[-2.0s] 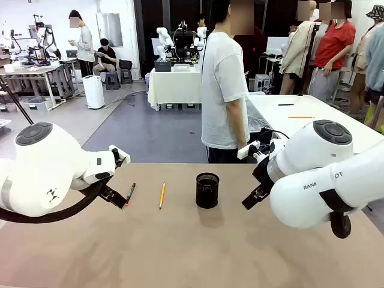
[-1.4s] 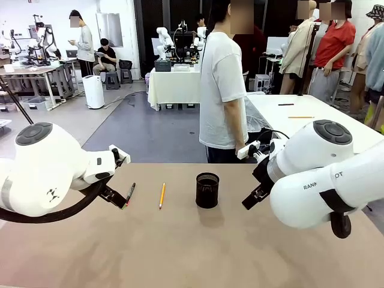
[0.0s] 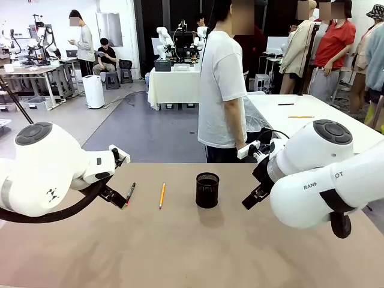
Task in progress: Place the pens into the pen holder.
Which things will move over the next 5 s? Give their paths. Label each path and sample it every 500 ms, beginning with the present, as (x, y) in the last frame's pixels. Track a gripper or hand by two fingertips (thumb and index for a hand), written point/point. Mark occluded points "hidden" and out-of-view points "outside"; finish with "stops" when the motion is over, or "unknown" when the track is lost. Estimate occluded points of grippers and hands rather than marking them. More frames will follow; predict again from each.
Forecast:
robot's left gripper: (123, 207)/(104, 194) (130, 206)/(113, 192) (140, 202)/(124, 187) (140, 203)/(124, 187) (140, 202)/(124, 187) (126, 197)/(114, 181) (97, 174)/(89, 160) (73, 147)/(65, 137) (69, 129)/(62, 119) (67, 120)/(61, 111) (67, 121)/(61, 113)
robot's right gripper: (264, 192)/(245, 206) (266, 193)/(247, 208) (270, 197)/(249, 214) (274, 195)/(253, 211) (272, 195)/(251, 211) (267, 181)/(246, 192) (288, 152)/(269, 161) (315, 135)/(300, 141) (333, 128)/(323, 131) (337, 119)/(327, 123) (339, 106)/(328, 110)

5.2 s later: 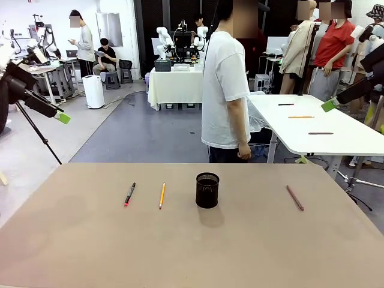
black marker with red end: (286, 104) (286, 104) (286, 104) (286, 104) (285, 102) (271, 105) (261, 109) (264, 110) (267, 115) (266, 121) (270, 111)
hand on the left: (250, 157)/(247, 158) (249, 157)/(245, 159) (248, 158)/(244, 159) (245, 158)/(241, 160) (248, 157)/(244, 159) (258, 135)/(257, 138) (262, 113)/(263, 117) (265, 111)/(267, 114) (269, 115)/(269, 119) (269, 121)/(269, 124) (272, 110)/(273, 114)
hand on the right: outside outside (275, 101)/(279, 102) (279, 103)/(284, 104) (281, 103)/(285, 103) (268, 106)/(270, 107) (257, 107)/(259, 109) (267, 107)/(269, 108) (283, 111)/(286, 112) (297, 116)/(302, 116) (281, 107)/(285, 109)
robot's right gripper: (334, 104)/(323, 109) (339, 105)/(328, 109) (339, 105)/(327, 110) (339, 106)/(327, 110) (335, 137)/(314, 138) (334, 166)/(310, 166) (320, 173)/(297, 175) (319, 175)/(296, 176) (309, 180)/(287, 179) (308, 190)/(285, 189) (306, 193)/(284, 191)

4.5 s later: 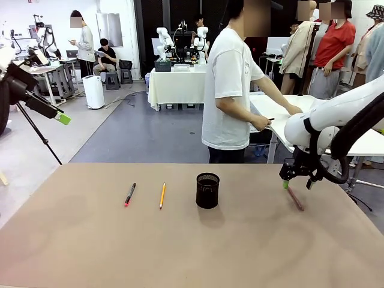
brown pen: (295, 198) (295, 198) (295, 198) (295, 198) (295, 195) (290, 184) (277, 163) (263, 148) (255, 141) (256, 135) (263, 124)
black marker with red end: (266, 121) (270, 111) (274, 101) (266, 101) (258, 100) (261, 97) (263, 93) (264, 93) (259, 97) (244, 107) (232, 120)
yellow pencil: hidden hidden (271, 100) (270, 100) hidden hidden (262, 94) (263, 94) (257, 98) (240, 107) (210, 119)
brown pen: hidden hidden hidden hidden hidden hidden (264, 92) (264, 93) (258, 98) (243, 107) (232, 120)
hand on the left: (269, 121)/(269, 124) (272, 110)/(273, 114) (274, 100)/(278, 104) (286, 109)/(289, 114) (305, 126)/(309, 131) (302, 115)/(305, 120) (278, 97)/(279, 101) (266, 94)/(268, 97) (261, 98)/(264, 101) (243, 105)/(246, 109) (209, 114)/(211, 118)
hand on the right: (297, 116)/(302, 116) (281, 107)/(285, 109) (265, 99)/(268, 101) (261, 99)/(264, 102) (258, 99)/(259, 103) (260, 96)/(261, 99) (260, 93)/(262, 96) (260, 92)/(263, 95) (255, 96)/(259, 99) (243, 105)/(245, 109) (232, 117)/(228, 123)
robot's right gripper: (308, 190)/(285, 189) (306, 193)/(284, 191) (302, 196)/(284, 195) (294, 195)/(288, 195) (292, 196)/(289, 196) (287, 182)/(285, 182) (271, 159)/(270, 159) (254, 138)/(254, 138) (251, 137)/(252, 137) (252, 128)/(252, 128) (260, 118)/(261, 118)

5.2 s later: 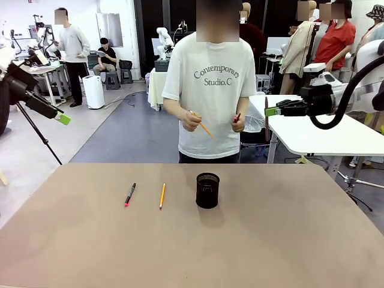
brown pen: (267, 119) (274, 113) (274, 113) (274, 113) (274, 113) (274, 113) (274, 113) (274, 113) (274, 113) (273, 115) (272, 118)
black marker with red end: (236, 121) (248, 125) (244, 127) (229, 126) (218, 132) (211, 148) (207, 169) (204, 187) stops
yellow pencil: (202, 125) (197, 151) (201, 178) (202, 179) (202, 179) (201, 180) stops
brown pen: (236, 121) (250, 124) (247, 127) (233, 126) (236, 129) (235, 131) (233, 130) (226, 132) (206, 146) (204, 161) (206, 177)
hand on the left: (199, 117)/(201, 120) (193, 139)/(191, 143) (200, 167)/(198, 171) (211, 116)/(208, 127) (210, 120)/(209, 126) (214, 122)/(214, 127) (223, 124)/(224, 128) (226, 126)/(226, 130) (204, 133)/(203, 137) (205, 131)/(206, 135) (212, 128)/(215, 130)
hand on the right: (236, 118)/(232, 124) (248, 122)/(244, 128) (242, 122)/(238, 129) (230, 123)/(223, 128) (233, 126)/(230, 132) (233, 127)/(232, 134) (232, 127)/(230, 133) (234, 128)/(232, 134) (248, 131)/(249, 137) (249, 133)/(251, 139) (248, 135)/(248, 140)
robot's right gripper: (264, 113)/(265, 114) (272, 107)/(273, 107) stops

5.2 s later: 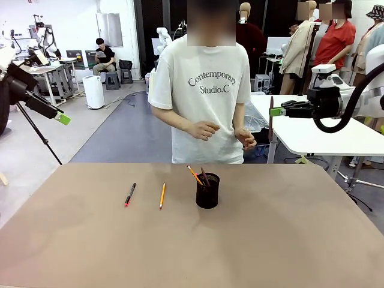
brown pen: (271, 119) (257, 138) (239, 161) (220, 168) (209, 164) (208, 162) (208, 170) (208, 182) stops
hand on the left: (214, 126)/(219, 128) (191, 157)/(189, 162) outside outside outside outside outside outside outside outside outside
hand on the right: (247, 136)/(247, 141) (245, 160)/(249, 164) outside outside outside outside outside outside outside outside outside
robot's right gripper: (269, 113)/(270, 114) (257, 131)/(258, 132) (236, 157)/(237, 158) (218, 162)/(219, 163) (205, 158)/(206, 159) (206, 155)/(207, 157) (206, 156)/(207, 157) (211, 149)/(213, 156) (216, 141)/(224, 152) (223, 141)/(232, 153) (237, 128)/(246, 141)

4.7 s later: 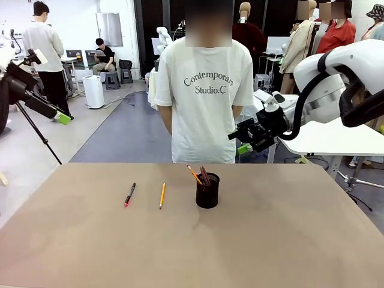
robot's left gripper: (67, 122)/(62, 114) (67, 122)/(61, 114) (67, 122)/(61, 114) (67, 122)/(61, 114) (67, 122)/(61, 114) (67, 122)/(61, 114) (67, 122)/(61, 114) (82, 128)/(72, 119) (109, 151)/(90, 142) (114, 154)/(95, 144) (115, 152)/(94, 144)
robot's right gripper: (229, 139)/(238, 151) (243, 121)/(250, 134) (263, 112)/(264, 122) (280, 101)/(279, 108) (289, 109)/(292, 116) stops

